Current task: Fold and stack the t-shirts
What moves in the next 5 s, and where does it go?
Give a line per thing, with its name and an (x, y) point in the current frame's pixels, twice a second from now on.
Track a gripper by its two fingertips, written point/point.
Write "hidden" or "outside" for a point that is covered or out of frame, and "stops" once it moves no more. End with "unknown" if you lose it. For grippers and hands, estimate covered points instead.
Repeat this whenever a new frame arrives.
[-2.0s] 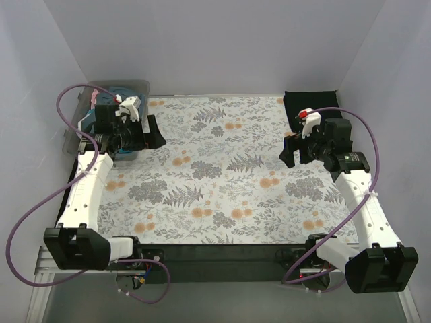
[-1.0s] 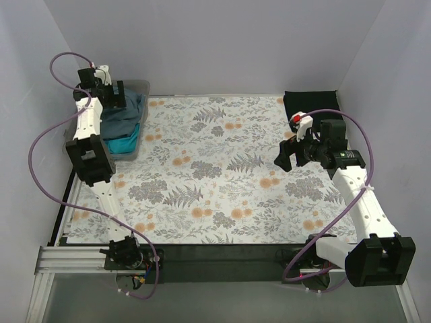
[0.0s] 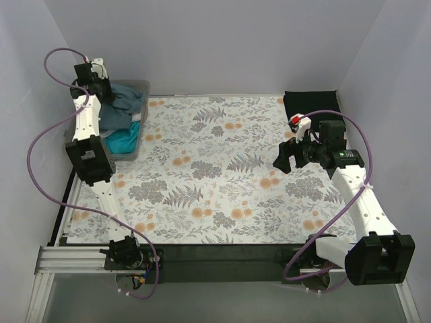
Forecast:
slate-blue t-shirt: (118, 107) (168, 87) (208, 79) (206, 122) (204, 165) (203, 184) (203, 184) (205, 184) (212, 179) (220, 175) (225, 172)
robot's left gripper: (113, 97)/(115, 97) (103, 45)/(105, 45) (193, 78)/(194, 78) (176, 141)/(193, 147) (180, 154)/(191, 162) (184, 156)/(198, 163) (184, 141)/(196, 148) (193, 152)/(193, 153) (181, 93)/(182, 94) (166, 114)/(167, 115) (151, 147)/(158, 150)
robot's right gripper: (273, 163)/(289, 153) (272, 164)/(288, 153) (281, 158)/(298, 149) (283, 164)/(298, 156) (262, 183)/(271, 177) (254, 184)/(260, 182) (252, 186)/(256, 185) (254, 187)/(254, 187) (264, 128)/(264, 128) (256, 152)/(256, 152) (249, 153)/(254, 139)

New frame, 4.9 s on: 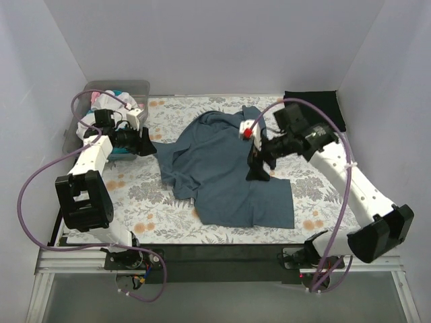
slate-blue t-shirt: (225, 172) (225, 172) (218, 181) (205, 186) (198, 184) (198, 184) (198, 184) (198, 184) (203, 189) (209, 193) (209, 195)
robot's left gripper: (150, 147)/(158, 151) (169, 154)/(175, 156) (170, 176)/(175, 177) (168, 133)/(176, 133) (169, 173)/(177, 173) (169, 176)/(177, 177) (169, 176)/(177, 177) (168, 176)/(176, 177) (167, 172)/(175, 173) (165, 173)/(173, 175) (161, 190)/(168, 191)
robot's right gripper: (246, 179)/(248, 159) (244, 153)/(247, 150) (252, 188)/(253, 186) (225, 191)/(224, 186) (255, 180)/(258, 177) (269, 167)/(275, 161) (269, 165)/(275, 159) (274, 163)/(274, 163) (292, 215)/(292, 215) (271, 180)/(272, 176) (265, 196)/(267, 193)

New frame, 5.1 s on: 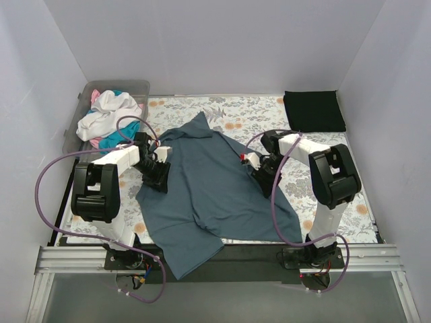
slate-blue t-shirt: (209, 195) (209, 195) (209, 195) (209, 195) (209, 195) (209, 195) (209, 195) (209, 195) (209, 195) (210, 190) (219, 164)
robot's left gripper: (161, 191)/(167, 192) (158, 187)/(165, 189) (159, 186)/(166, 187) (160, 186)/(167, 188) (160, 186)/(167, 188) (166, 151)/(173, 152) (199, 131)/(204, 137) (209, 134)/(213, 141) (210, 140)/(210, 142) (195, 119)/(196, 120) (149, 69)/(150, 70)
robot's right gripper: (265, 197)/(267, 195) (263, 159)/(266, 154) (267, 176)/(270, 170) (265, 176)/(267, 171) (267, 177)/(269, 171) (269, 172)/(269, 172) (271, 170)/(271, 170) (274, 168)/(274, 168) (274, 163)/(274, 163) (283, 146)/(283, 146) (319, 99)/(319, 99)

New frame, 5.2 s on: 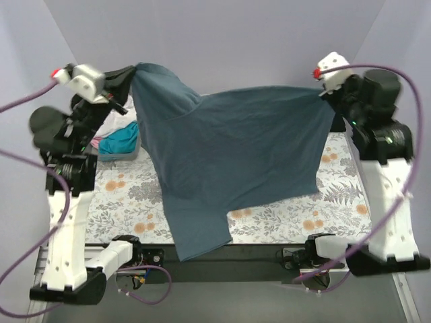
slate-blue t-shirt: (224, 152) (192, 140) (235, 189) (229, 191) (228, 193) (228, 193) (227, 192) (223, 187) (222, 186) (222, 190) (222, 195)
robot's left gripper: (132, 65)/(134, 66) outside (97, 70)/(100, 71) (156, 106)/(157, 106) (158, 93)/(170, 96) (156, 136)/(164, 138) (159, 175)/(163, 176) (149, 163)/(153, 163) (150, 156)/(155, 156) (156, 181)/(161, 183) (153, 177)/(159, 178)
robot's right gripper: (337, 89)/(337, 89) outside (365, 76)/(365, 76) (296, 123)/(296, 123) (284, 115)/(298, 101) (290, 156)/(298, 144) (291, 180)/(295, 173) (289, 173)/(294, 165) (286, 166)/(292, 158) (290, 191)/(295, 183) (294, 200)/(298, 191)

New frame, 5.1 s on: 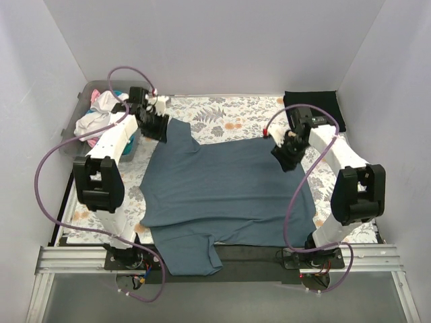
robot's left gripper: (162, 140)/(167, 141) (172, 123)/(179, 124) (167, 116)/(174, 118) (173, 120)/(175, 120) (167, 116)/(168, 117) (151, 127)/(152, 127) (154, 127)/(157, 128) (174, 122)/(177, 123) (185, 133)/(187, 134) (185, 115)/(194, 118) (170, 125)/(178, 127)
robot's right gripper: (284, 172)/(289, 164) (266, 147)/(271, 143) (264, 151)/(268, 147) (265, 151)/(269, 147) (265, 157)/(270, 153) (266, 157)/(270, 153) (266, 157)/(271, 153) (266, 157)/(271, 153) (267, 160)/(272, 156) (267, 157)/(273, 152) (271, 156)/(277, 151)

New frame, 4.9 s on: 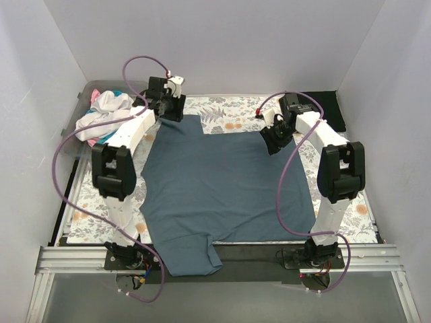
slate-blue t-shirt: (221, 190) (221, 190) (219, 178) (216, 168) (216, 168) (216, 168) (216, 168) (216, 164) stops
robot's left gripper: (174, 115)/(183, 118) (163, 146)/(170, 147) (160, 137)/(167, 137) (161, 123)/(171, 124) (156, 155)/(166, 158) (156, 142)/(167, 143) (161, 126)/(169, 126) (162, 117)/(169, 117) (160, 113)/(173, 116) (155, 168)/(163, 175) (156, 208)/(162, 219)
robot's right gripper: (270, 154)/(276, 148) (270, 162)/(276, 157) (268, 154)/(274, 149) (264, 143)/(274, 134) (279, 173)/(288, 160) (274, 172)/(283, 162) (270, 157)/(278, 150) (269, 147)/(277, 140) (271, 146)/(284, 132) (297, 200)/(302, 189) (303, 205)/(306, 197)

